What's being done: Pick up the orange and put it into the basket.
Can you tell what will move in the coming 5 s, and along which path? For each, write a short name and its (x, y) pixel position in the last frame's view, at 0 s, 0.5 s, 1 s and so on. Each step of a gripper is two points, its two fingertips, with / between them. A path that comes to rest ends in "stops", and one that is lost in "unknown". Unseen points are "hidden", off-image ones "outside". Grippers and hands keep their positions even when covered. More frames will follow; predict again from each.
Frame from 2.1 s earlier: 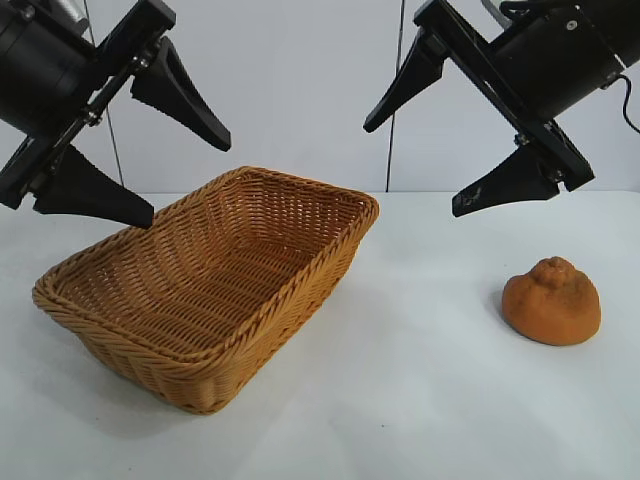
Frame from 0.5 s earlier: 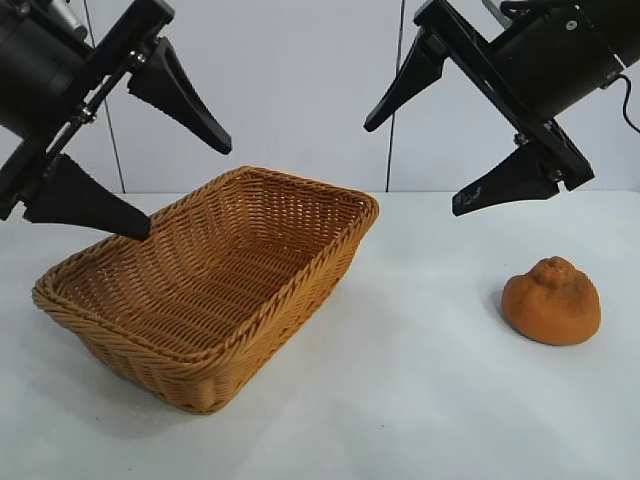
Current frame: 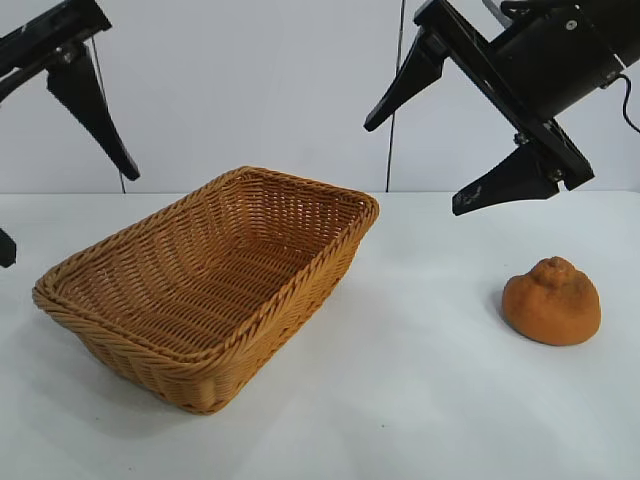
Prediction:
woven wicker basket: (206, 286) (206, 286) (206, 286) (206, 286) (209, 285) (229, 273) (257, 254) (269, 250) (275, 265) (286, 300) (286, 304)
robot's left gripper: (28, 247)/(110, 195) (1, 232)/(82, 186) (0, 232)/(80, 185) (48, 325)/(121, 280) (84, 392)/(146, 348) (123, 363)/(132, 356) (125, 285)/(133, 280) (125, 255)/(134, 252) (132, 258)/(141, 256) (151, 299)/(159, 297) (136, 303)/(181, 291)

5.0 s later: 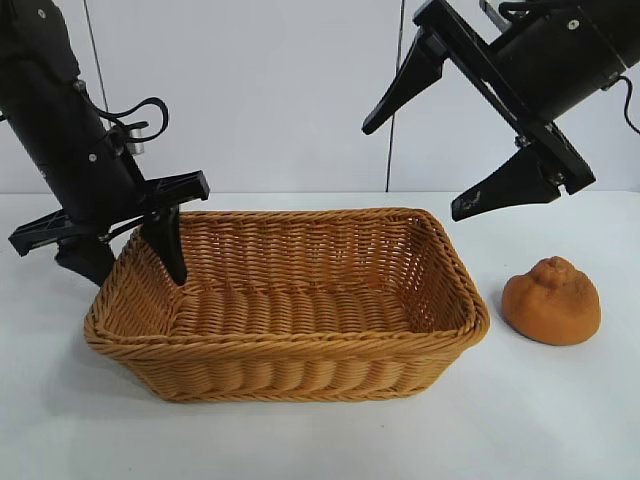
robot's left gripper: (140, 302)/(177, 292) (116, 252)/(184, 238) outside/(32, 211) outside/(1, 173) outside outside stops
robot's right gripper: (383, 160)/(437, 212) (383, 160)/(437, 212) (383, 160)/(437, 212) (383, 162)/(438, 214) (383, 163)/(438, 215) (383, 163)/(438, 216) (383, 164)/(438, 216) (383, 164)/(438, 216) (385, 163)/(441, 214) (514, 194)/(592, 208) (566, 228)/outside

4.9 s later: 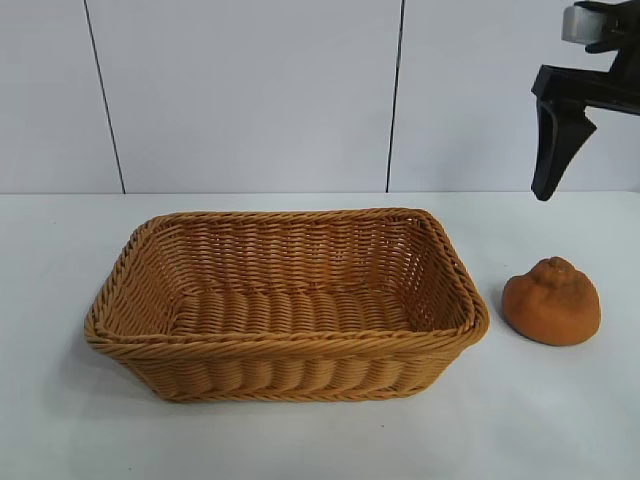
orange with knobby top: (551, 303) (551, 303) (555, 286) (551, 226) (547, 165) (393, 142) (247, 195) (252, 277) (242, 300) stops
robot's right gripper: (561, 213)/(637, 226) (533, 259)/(599, 272) (519, 317)/(577, 331) (556, 278)/(562, 279) (562, 179)/(569, 180) (380, 155)/(387, 157) (246, 203)/(253, 204) (248, 292)/(261, 294) (232, 281)/(299, 288) (310, 197)/(377, 193) (458, 169)/(522, 168)

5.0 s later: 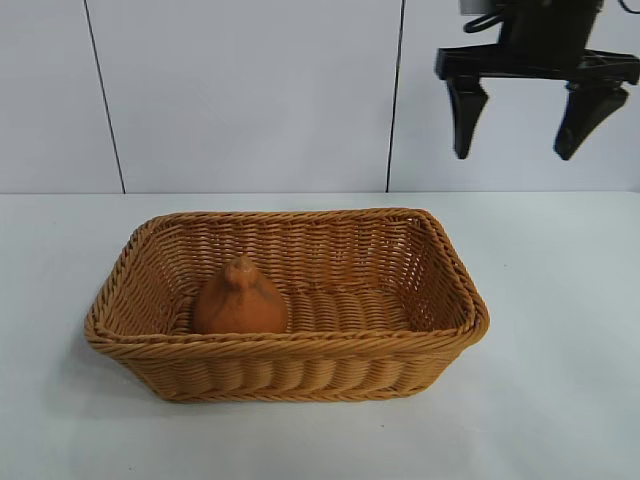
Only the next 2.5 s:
robot's right gripper: (474, 167)/(538, 167) (561, 176)/(628, 180) (623, 236)/outside outside outside outside

